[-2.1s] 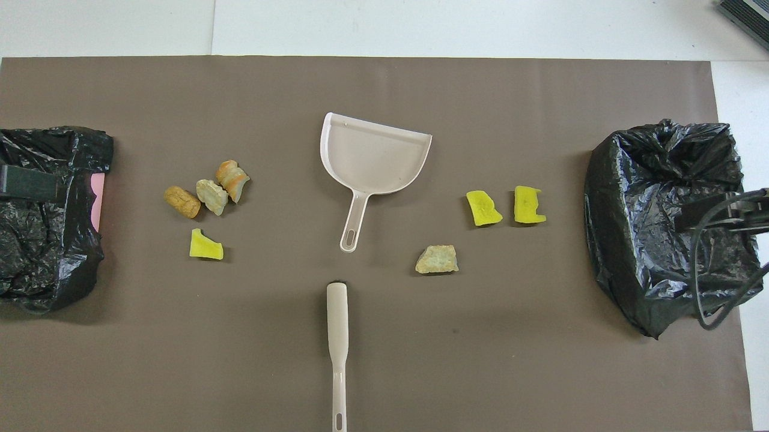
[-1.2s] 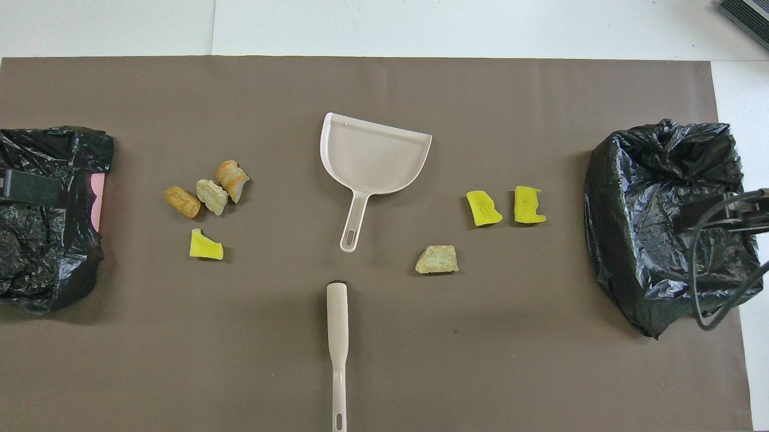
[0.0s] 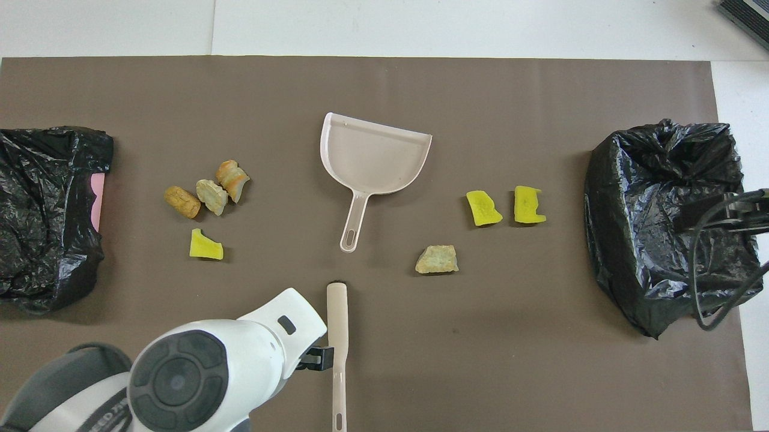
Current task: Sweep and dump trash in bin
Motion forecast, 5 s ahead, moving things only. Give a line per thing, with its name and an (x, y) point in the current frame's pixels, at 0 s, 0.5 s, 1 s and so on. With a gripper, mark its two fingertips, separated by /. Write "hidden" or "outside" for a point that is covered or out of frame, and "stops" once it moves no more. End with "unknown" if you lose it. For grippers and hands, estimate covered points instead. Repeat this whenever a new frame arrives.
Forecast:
beige dustpan: (373, 164) (373, 164) (373, 164) (373, 164) (373, 164) (373, 164) (373, 164) (373, 164) (374, 153) (372, 142) (363, 173)
beige hand brush: (338, 353) (338, 353) (338, 353) (336, 352) (311, 345) (208, 294) (127, 227) (129, 213) (174, 225) (159, 224) (137, 223)
brown nugget: (181, 202) (181, 202) (181, 202) (181, 202) (181, 202) (181, 202) (181, 202) (181, 202) (204, 210) (219, 215) (217, 215)
pale oblong food scrap: (211, 197) (211, 197) (211, 197) (211, 197) (211, 197) (211, 197) (211, 197) (211, 197) (229, 198) (240, 199) (240, 199)
robot's left gripper: (313, 351)/(256, 348) (344, 377)/(296, 373) (359, 387)/(314, 383) (341, 389)/(325, 388) (304, 376)/(291, 375) (202, 334)/(187, 333) (111, 249)/(96, 252) (128, 243)/(115, 245) (182, 261)/(169, 262) (177, 250)/(164, 253) (142, 256)/(128, 260)
robot's right gripper: (747, 227)/(678, 226) (693, 216)/(629, 220) (574, 197)/(517, 199) (474, 194)/(425, 188) (408, 212)/(365, 199) (379, 233)/(336, 221) (374, 230)/(340, 223) (376, 225)/(348, 219) (374, 211)/(359, 208) (384, 197)/(368, 198) (399, 217)/(386, 227)

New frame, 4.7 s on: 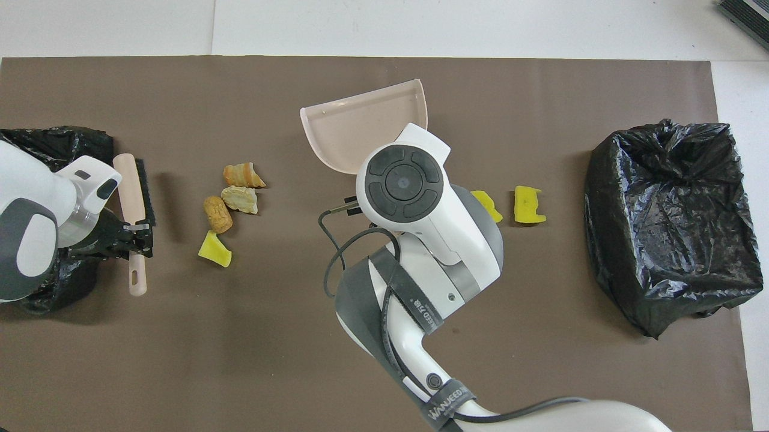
beige dustpan: (370, 139) (357, 201) (360, 234) (358, 238) (352, 239) (348, 240) (348, 240) (348, 240) (348, 240) (348, 240) (379, 221)
beige hand brush: (133, 220) (140, 227) (162, 231) (215, 233) (277, 249) (291, 257) (247, 236) (236, 208) (269, 237) (301, 266) (277, 269)
brown nugget: (217, 215) (217, 215) (220, 215) (240, 219) (306, 235) (343, 245) (341, 245) (342, 245) (350, 247) (359, 248) (392, 232)
pale oblong food scrap: (240, 199) (240, 199) (243, 199) (262, 198) (317, 205) (346, 208) (344, 208) (344, 208) (346, 208) (347, 209) (378, 189)
orange-striped bread piece: (243, 175) (243, 175) (244, 175) (254, 175) (288, 181) (298, 188) (285, 193) (286, 195) (310, 218) (334, 241) (363, 224)
yellow sponge wedge: (214, 250) (214, 250) (215, 250) (231, 253) (286, 260) (316, 264) (314, 265) (314, 266) (322, 271) (330, 276) (359, 258)
robot's left gripper: (145, 251)/(131, 255) (147, 259)/(133, 262) (163, 265)/(150, 267) (215, 260)/(203, 260) (291, 281)/(279, 279) (310, 288)/(298, 287) (242, 272)/(229, 273) (230, 240)/(218, 238) (258, 277)/(246, 273) (305, 300)/(293, 299) (263, 283)/(249, 285)
robot's right gripper: (395, 199)/(379, 203) (417, 228)/(408, 241) (419, 235)/(416, 250) (416, 232)/(415, 248) (410, 234)/(409, 249) (407, 234)/(407, 249) (407, 235)/(406, 250) (407, 235)/(406, 250) (407, 235)/(406, 250) (411, 232)/(410, 246) (442, 216)/(439, 231)

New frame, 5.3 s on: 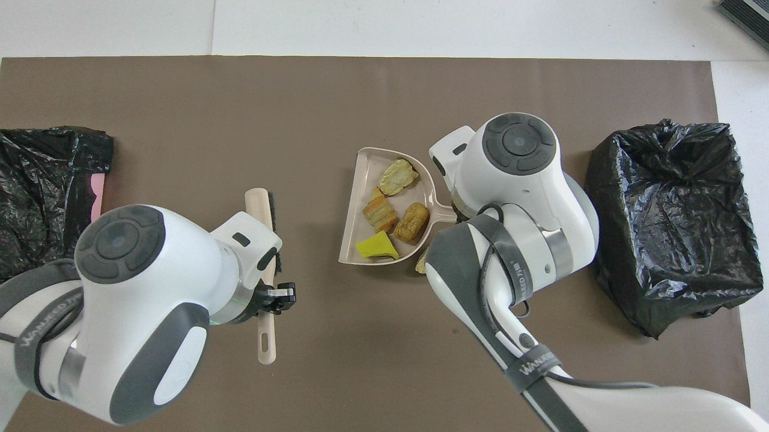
beige dustpan: (398, 209) (476, 195) (561, 191) (669, 211) (746, 204) (750, 220) (755, 234) (756, 218) (741, 201) (716, 192) (667, 170)
beige hand brush: (262, 271) (335, 318) (358, 333) (359, 336) stops
brown nugget: (412, 222) (491, 210) (576, 209) (681, 226) (750, 215) (716, 233) (685, 249) (691, 245) (696, 242) hidden (696, 242)
pale oblong food scrap: (398, 176) (469, 160) (549, 153) (649, 171) (713, 166) (680, 203) (650, 236) (649, 233) (649, 233) hidden (649, 233)
orange-striped bread piece: (381, 212) (454, 201) (535, 199) (635, 217) (704, 206) (679, 201) (655, 197) (645, 196) (645, 197) (645, 197) hidden
yellow sponge wedge: (377, 246) (456, 236) (540, 236) (645, 254) (720, 246) (712, 265) (705, 281) (705, 274) stops
robot's left gripper: (279, 309)/(264, 312) (341, 349)/(328, 350) (368, 365)/(355, 366) (372, 365)/(360, 367) (378, 362)/(351, 366) (353, 296)/(309, 310) (278, 253)/(233, 267) (184, 244)/(131, 253) (124, 240)/(57, 249) (90, 244)/(17, 252) (86, 238)/(12, 245)
robot's right gripper: (468, 208)/(466, 223) (548, 193)/(548, 208) (638, 190)/(638, 207) outside outside outside outside outside outside outside (709, 188)/(698, 204)

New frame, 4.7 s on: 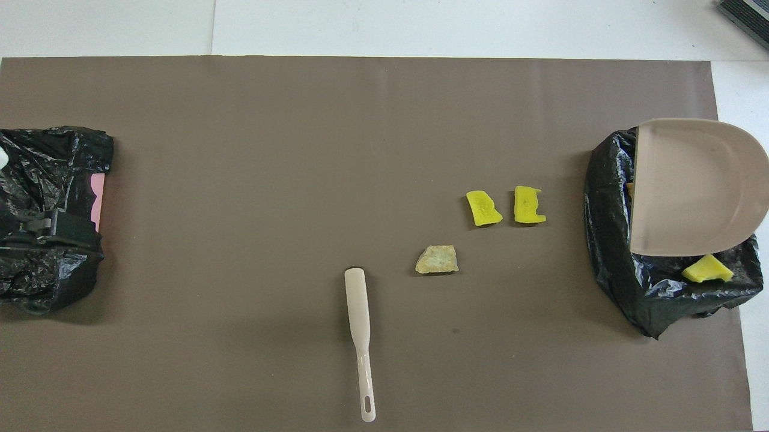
beige dustpan: (709, 188) (648, 163) (556, 165) (443, 177) (387, 158) (379, 145) stops
robot's left gripper: (91, 245)/(18, 252) (89, 235)/(15, 241) (87, 219)/(11, 224) (82, 210)/(6, 216) (79, 210)/(3, 216) (79, 210)/(3, 216) (79, 210)/(3, 216) (79, 210)/(3, 216) (79, 210)/(3, 216) (109, 175)/(37, 177) (229, 147)/(172, 146)
robot's right gripper: outside (674, 200)/(660, 214) (552, 235)/(536, 242) (450, 240)/(433, 243) (392, 209)/(377, 209) (388, 191)/(355, 189) (394, 226)/(344, 225) (378, 323)/(329, 327) (390, 359)/(343, 363) (389, 369)/(349, 374) (379, 377)/(350, 379)

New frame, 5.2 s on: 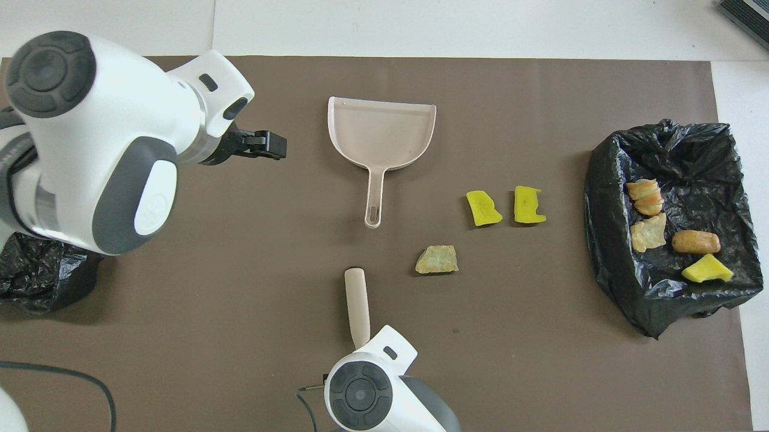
beige dustpan: (380, 143) (380, 143) (380, 143) (380, 143) (380, 143) (367, 149) (330, 176) (322, 215) (320, 228) (321, 233) (327, 230)
beige hand brush: (361, 340) (374, 340) (445, 330) (527, 301) (592, 261) (586, 255) (560, 245) (539, 262) (521, 276) (470, 278) (402, 272)
yellow sponge piece: (483, 209) (483, 209) (483, 209) (483, 209) (483, 209) (483, 209) (481, 209) (475, 209) (462, 211) (431, 204) (390, 187)
L-shaped yellow sponge piece: (527, 205) (527, 205) (527, 205) (527, 205) (527, 205) (527, 205) (522, 208) (504, 220) (486, 231) (440, 233) (374, 227)
pale triangular food scrap: (437, 260) (437, 260) (437, 260) (437, 260) (437, 260) (437, 260) (437, 260) (437, 260) (437, 260) (423, 260) (389, 260)
robot's left gripper: (274, 151)/(220, 148) (353, 163)/(304, 158) (384, 182)/(339, 175) (391, 195)/(351, 189) (375, 192)/(361, 190) (310, 182)/(296, 174) (271, 209)/(264, 195) (259, 240)/(256, 225) (255, 259)/(251, 244) (267, 258)/(263, 244) (270, 259)/(265, 245)
robot's right gripper: (374, 377)/(356, 379) (379, 378)/(367, 378) (460, 373)/(445, 373) (581, 316)/(566, 318) (599, 285)/(586, 287) (586, 270)/(574, 273) (577, 275)/(565, 278) (556, 303)/(544, 305) (527, 325)/(515, 326) (477, 316)/(465, 317) (399, 311)/(387, 311)

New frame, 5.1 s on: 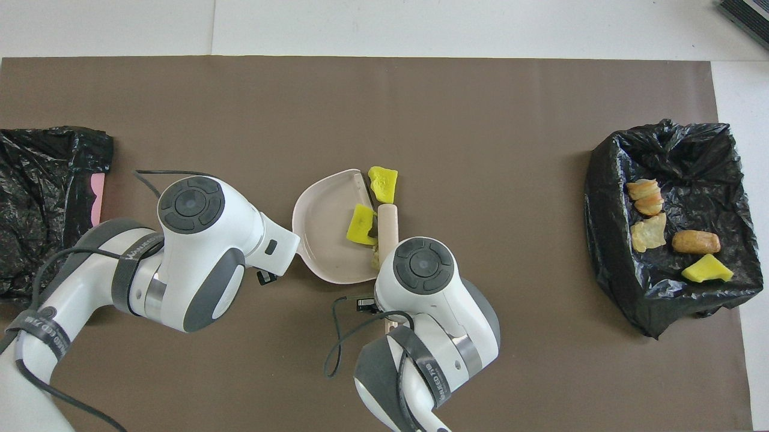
beige dustpan: (328, 229) (328, 229) (328, 228) (326, 224) (322, 221) (304, 206) (209, 167) (65, 151) (13, 183) (6, 209) hidden
beige hand brush: (389, 271) (363, 272) (437, 218) (416, 216) (382, 240) (436, 223) (442, 246) (382, 305) (358, 335) (358, 345) (359, 352)
yellow sponge piece: (382, 184) (377, 181) (377, 181) (366, 183) (314, 203) (291, 186) (187, 150) (38, 139) (0, 146) hidden hidden
L-shaped yellow sponge piece: (362, 226) (335, 228) (341, 225) (339, 221) (327, 243) (309, 226) (220, 188) (81, 170) (25, 179) hidden (2, 224)
pale triangular food scrap: (383, 260) hidden (361, 268) (361, 263) (361, 257) (345, 233) (259, 182) (115, 147) (35, 186) (9, 237) (14, 267)
robot's left gripper: (270, 259)/(265, 245) (270, 260)/(266, 246) (271, 259)/(266, 246) (271, 259)/(265, 246) (272, 262)/(265, 249) (262, 252)/(253, 241) (162, 231)/(149, 222) (20, 226)/(3, 221) outside outside outside
robot's right gripper: (390, 310)/(377, 310) (387, 306)/(374, 306) (458, 250)/(446, 253) (430, 245)/(420, 250) (402, 273)/(392, 278) (459, 253)/(448, 258) (463, 288)/(449, 291) (392, 351)/(378, 352) (365, 380)/(352, 381) (369, 381)/(347, 382) (384, 376)/(334, 377)

